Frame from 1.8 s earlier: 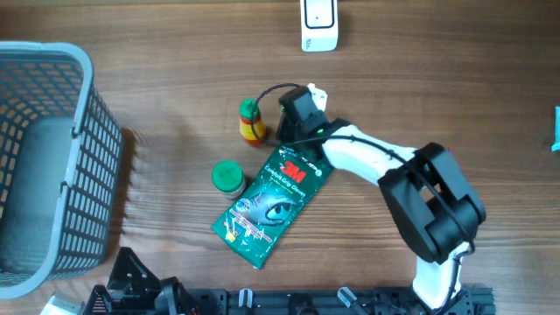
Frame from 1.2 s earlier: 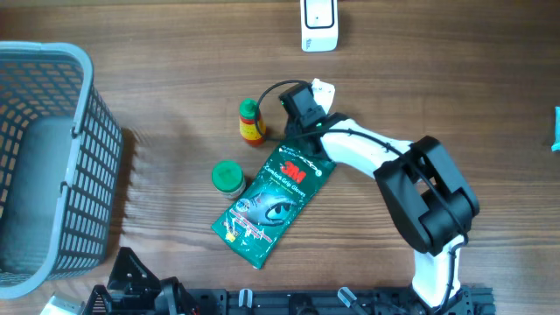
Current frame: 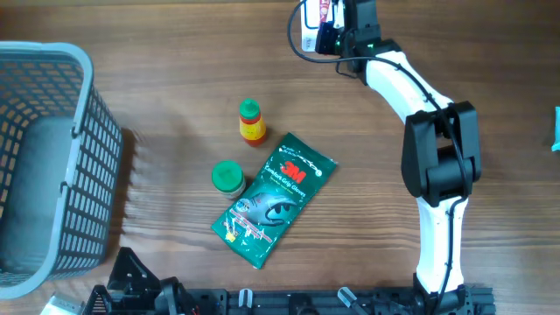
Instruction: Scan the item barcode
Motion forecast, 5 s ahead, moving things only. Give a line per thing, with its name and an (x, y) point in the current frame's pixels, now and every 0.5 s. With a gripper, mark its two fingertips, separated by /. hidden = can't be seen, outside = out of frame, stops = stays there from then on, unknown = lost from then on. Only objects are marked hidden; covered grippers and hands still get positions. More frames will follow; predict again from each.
red stick sachet: (325, 12) (418, 32) (541, 121) (536, 123) stops
small jar with green lid: (228, 179) (228, 179) (228, 179) (228, 179) (228, 179) (228, 179) (228, 179) (228, 179) hidden hidden (339, 146)
robot's right gripper: (321, 31)/(322, 31) (419, 39)/(420, 39) (539, 115)/outside (476, 42)/(514, 76) (338, 138)/(378, 160) (308, 165)/(345, 185) (268, 157)/(305, 170) (220, 162)/(260, 157) (221, 177)/(248, 173) (306, 143)/(335, 138) (319, 141)/(357, 141)

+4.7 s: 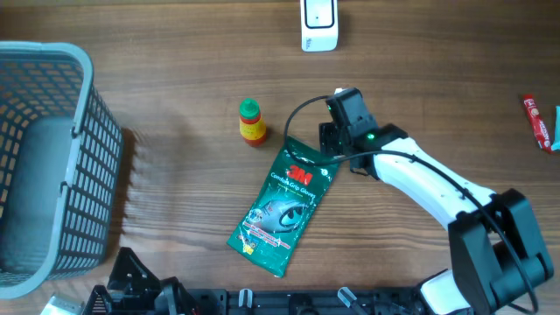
robot's right gripper: (326, 134)/(352, 131) (325, 125)/(366, 136) (339, 106)/(370, 137) (332, 125)/(347, 169) (332, 122)/(346, 167) (328, 113)/(337, 156) (334, 112)/(346, 151) (334, 105)/(349, 145) (328, 116)/(344, 156) (323, 127)/(339, 163) (335, 136)/(349, 163)

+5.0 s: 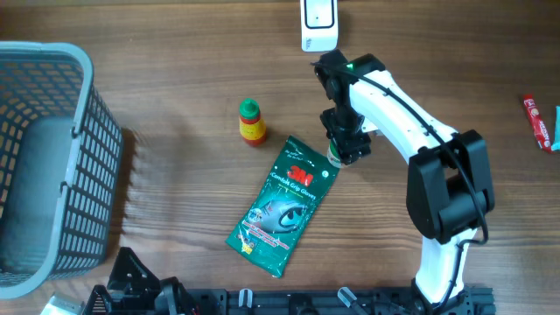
small jar with green lid: (341, 149) (348, 141) (348, 141) (348, 141) (348, 141) (348, 141) (348, 141) (341, 143) (331, 153) (322, 173) (312, 193)
robot's right gripper: (335, 136)/(349, 163) (332, 150)/(373, 146) (330, 115)/(374, 126) (344, 107)/(393, 115) (311, 99)/(351, 113) (308, 115)/(346, 129) (332, 118)/(372, 132) (332, 141)/(358, 149) (314, 140)/(340, 151) (306, 168)/(332, 178) (299, 178)/(324, 190)

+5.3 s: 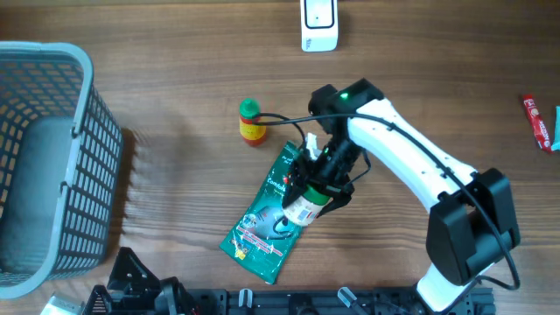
small jar with green lid: (306, 205) (287, 198) (268, 192) (307, 163) (366, 84) (367, 19) (312, 11) (317, 12) (526, 116) (556, 167) (556, 167)
robot's right gripper: (287, 206)/(314, 214) (244, 185)/(265, 196) (246, 189)/(268, 202) (287, 159)/(307, 171) (352, 80)/(377, 88) (348, 23)/(376, 24) (301, 12)/(326, 4) (305, 13)/(330, 7) (524, 136)/(550, 157) (548, 154)/outside (463, 71)/(490, 112)

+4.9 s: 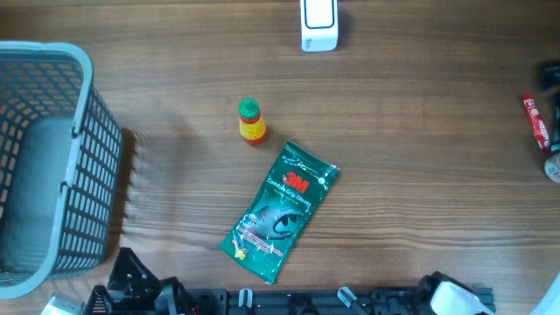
green 3M gloves packet: (279, 213) (279, 213) (279, 213) (282, 212) (319, 209) (340, 199) (333, 201) (314, 197) (300, 184) (285, 171) (283, 169)
robot's right gripper: (543, 65)/outside (344, 117)/(378, 140) (317, 141)/(351, 160) (284, 162)/(320, 180) (317, 212)/(318, 212) (307, 183)/(349, 185) (306, 201)/(333, 201) (284, 218)/(285, 217) (262, 232)/(261, 231) (257, 183)/(257, 184) (281, 174)/(281, 174)

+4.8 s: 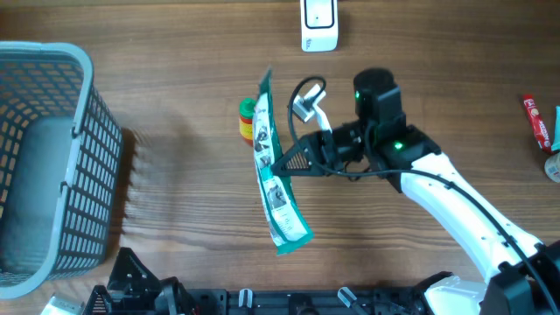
green 3M gloves packet: (277, 164) (294, 171) (307, 167) (306, 162) (300, 161) (290, 161) (300, 146) (313, 111) (275, 74) (337, 62) (339, 42)
robot's right gripper: (273, 170)/(273, 169) (287, 173)/(288, 173) (311, 168)/(311, 168) (304, 170)/(303, 169) (310, 163)/(310, 162) (303, 162)/(310, 166) (319, 152)/(319, 152) (333, 138)/(333, 138) (297, 74)/(297, 74) (341, 113)/(341, 112) (352, 10)/(352, 10)

